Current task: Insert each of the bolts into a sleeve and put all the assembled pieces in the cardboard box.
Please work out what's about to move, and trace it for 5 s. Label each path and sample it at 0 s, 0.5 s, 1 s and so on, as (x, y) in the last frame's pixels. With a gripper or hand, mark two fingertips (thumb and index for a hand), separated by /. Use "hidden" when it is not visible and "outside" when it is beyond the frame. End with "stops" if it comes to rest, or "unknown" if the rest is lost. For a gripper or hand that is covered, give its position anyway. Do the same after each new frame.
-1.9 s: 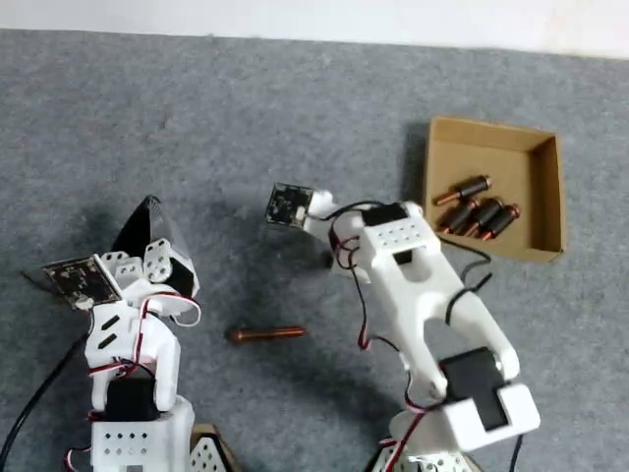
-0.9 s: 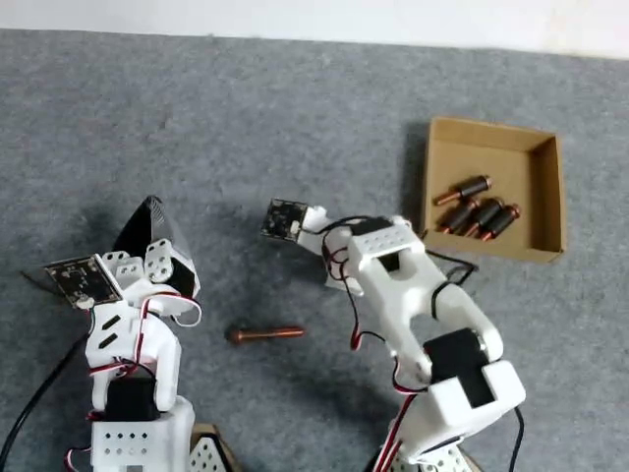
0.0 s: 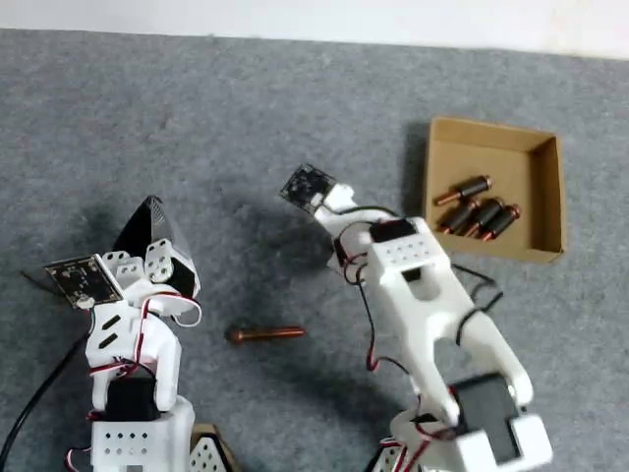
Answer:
copper bolt: (265, 334) (265, 334) (265, 334) hidden hidden (265, 334) (265, 334) hidden hidden hidden (226, 249)
left gripper: (148, 197)/(155, 198) (171, 208)/(178, 210) (228, 235)/(236, 240) (250, 293)/(251, 309) (244, 316)/(244, 341) (242, 317)/(242, 346) (245, 322)/(245, 345) (248, 322)/(248, 333) (247, 287)/(248, 298) (234, 253)/(236, 265) (210, 235)/(223, 250)
right gripper: (339, 256)/(351, 242) (352, 268)/(368, 257) (378, 298)/(395, 288) (385, 294)/(402, 285) (392, 289)/(408, 281) (395, 287)/(412, 279) stops

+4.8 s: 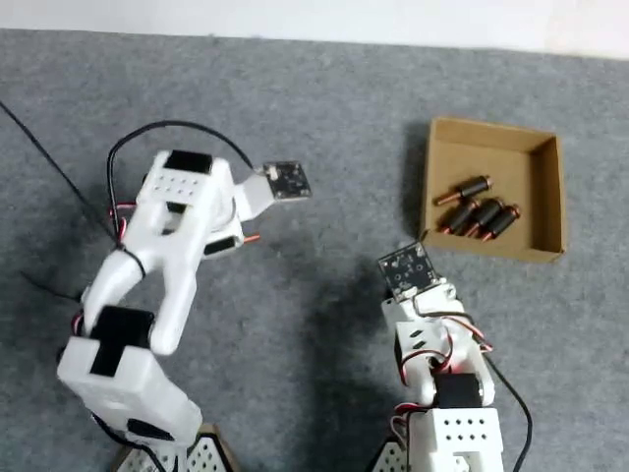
copper bolt: (225, 246) (227, 254) (227, 256) (227, 256) (227, 256) (226, 237) (225, 234) (223, 236) (221, 244) (211, 223) (177, 216)
left gripper: (215, 242)/(218, 255) (202, 225)/(231, 244) (196, 232)/(232, 223) (204, 251)/(237, 229) (214, 277)/(242, 248) (216, 260)/(236, 234) (214, 256)/(232, 231) (200, 245)/(213, 229) (200, 244)/(210, 232) (191, 215)/(200, 206) (164, 211)/(176, 203)
right gripper: (395, 287)/(412, 279) (395, 276)/(413, 267) stops

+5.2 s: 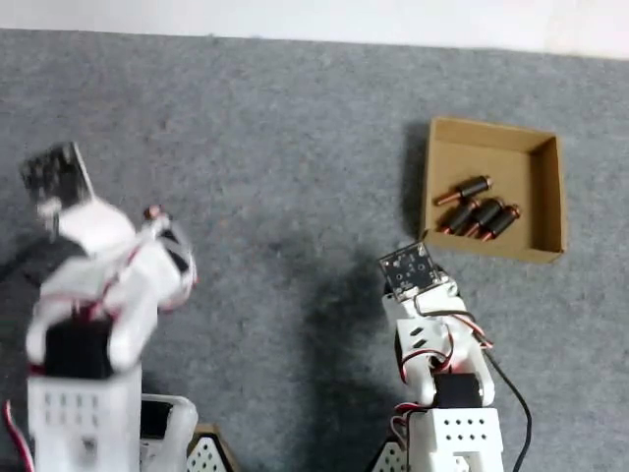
copper bolt: (159, 222) (167, 279) (211, 253) (255, 227) (273, 228) (285, 235) (297, 245) (308, 262) (314, 269) (329, 281) (357, 263)
black sleeve: hidden hidden hidden (334, 271) (330, 272) (325, 274) (322, 275) (322, 275) (322, 275) (324, 276) (353, 259)
left gripper: (150, 220)/(163, 212) (160, 267)/(175, 259) (201, 242)/(216, 233) (242, 217)/(256, 208) (259, 217)/(274, 208) (270, 222)/(285, 214) (281, 232)/(297, 225) (293, 250)/(309, 244) (300, 258)/(316, 251) (277, 246)/(351, 269) (213, 214)/(269, 196)
right gripper: (395, 273)/(413, 265) (393, 271)/(412, 263) (361, 271)/(379, 261) (328, 271)/(347, 260) (317, 272)/(335, 260) (311, 274)/(329, 260) (308, 275)/(326, 260) (310, 275)/(326, 261) (310, 275)/(326, 261) (311, 274)/(327, 260) (338, 257)/(358, 243)

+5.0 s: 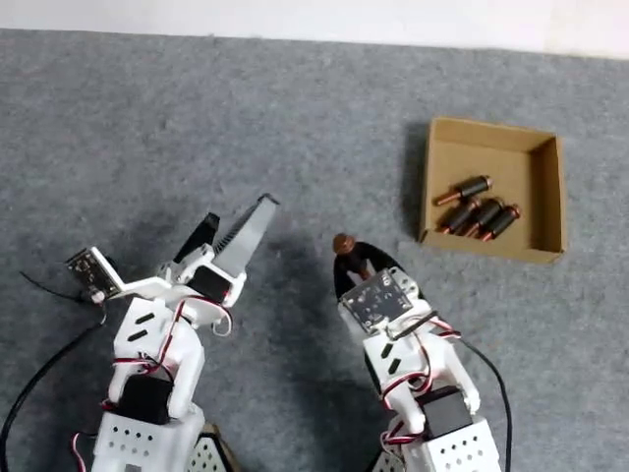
copper bolt: (357, 263) (403, 228) (449, 193) (458, 185) (437, 201) stops
black sleeve: (353, 259) (401, 224) (449, 189) (459, 180) (438, 195) stops
left gripper: (213, 214)/(269, 196) (211, 213)/(247, 202) (208, 211)/(224, 209) (207, 210)/(215, 211) (207, 210)/(215, 211) (208, 215)/(215, 216) (199, 243)/(205, 243) (161, 283)/(167, 283) (163, 294)/(169, 294) (165, 306)/(171, 306) (167, 315)/(173, 315)
right gripper: (338, 257)/(358, 243) (388, 223)/(408, 216) (439, 190)/(458, 190) (452, 183)/(473, 185) (445, 187)/(486, 191) (427, 212)/(467, 209) (403, 247)/(446, 242) (395, 277)/(437, 279) (397, 294)/(435, 296) (399, 312)/(434, 314) (401, 325)/(432, 327)

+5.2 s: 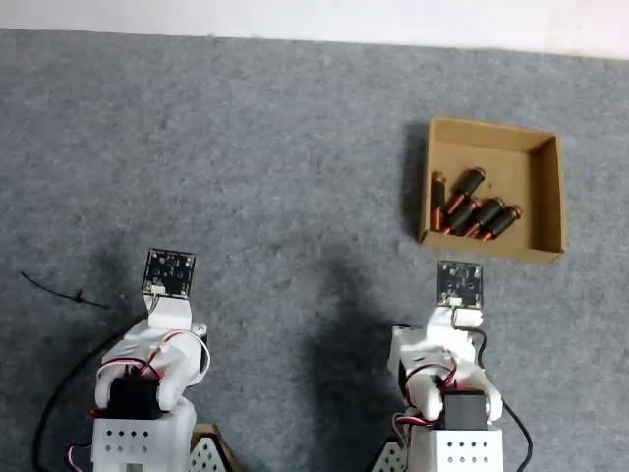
copper bolt: (437, 201) (437, 201) (437, 201) (439, 199) (393, 171) (306, 198) (269, 228) stops
black sleeve: (438, 195) (438, 195) (438, 195) (440, 193) (399, 168) hidden hidden hidden (310, 246) stops
copper bolt: (465, 191) (465, 191) (465, 191) hidden (481, 194) (481, 194) hidden hidden hidden hidden (443, 124)
black sleeve: (470, 183) (470, 183) (470, 183) hidden hidden (489, 194) hidden hidden hidden hidden (445, 125)
copper bolt: (460, 217) (460, 217) (460, 217) hidden hidden (478, 219) (477, 220) (475, 221) (474, 222) (471, 223) (463, 224)
black sleeve: (460, 215) (460, 215) (460, 215) hidden hidden (483, 215) (482, 216) (480, 217) (478, 218) (474, 220) (468, 221)
copper bolt: (484, 217) (484, 217) (484, 217) hidden hidden (499, 227) (499, 227) (499, 227) (499, 227) (499, 227) (495, 230)
black sleeve: (486, 212) (486, 212) (486, 212) hidden hidden (505, 223) hidden hidden hidden hidden hidden
copper bolt: (500, 223) (500, 223) hidden hidden hidden (519, 241) hidden hidden hidden hidden hidden
black sleeve: (501, 221) (501, 221) hidden hidden hidden (522, 241) hidden hidden hidden hidden hidden
human hand: outside outside (457, 211)/(458, 169) (446, 218)/(443, 166) (394, 188)/(387, 155) (342, 200)/(334, 173) (360, 218)/(353, 187) (412, 212)/(407, 184) (463, 206)/(461, 181) (470, 203)/(464, 183) (452, 155)/(446, 130)

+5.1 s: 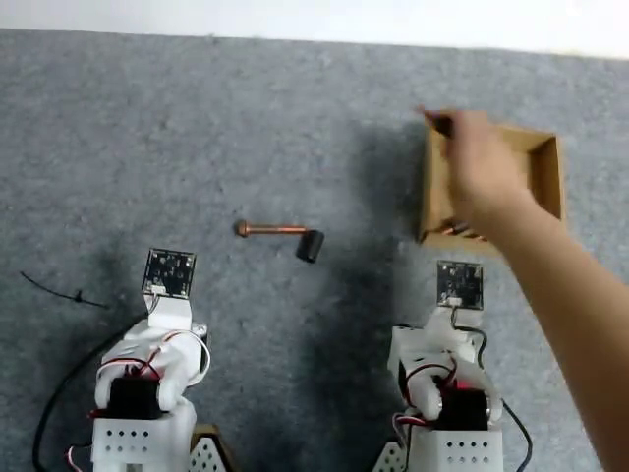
copper bolt: (443, 124) hidden hidden hidden (318, 245) stops
black sleeve: (445, 125) (274, 252) (278, 245) stops
copper bolt: (461, 224) (461, 224) (461, 224) (461, 223) (424, 202) (342, 191) (314, 229) (331, 245) stops
black sleeve: (467, 221) (467, 221) (467, 221) (466, 220) (429, 200) (340, 208) (285, 263) stops
copper bolt: (493, 230) (493, 230) (493, 230) (493, 230) (492, 227) (490, 222) (490, 222) (479, 203) (438, 188) (377, 224) (316, 261)
black sleeve: hidden (500, 228) (500, 228) hidden hidden (495, 217) (495, 217) (483, 199) (442, 185) (387, 218) (333, 250)
human hand: (448, 144)/(442, 116) (262, 257)/(291, 216) (313, 250)/(320, 218) (415, 234)/(416, 205) (439, 206)/(440, 180) (352, 189)/(354, 166) (365, 188)/(357, 162) (459, 173)/(451, 144) (455, 177)/(452, 154) (428, 168)/(421, 140) (401, 158)/(390, 125)

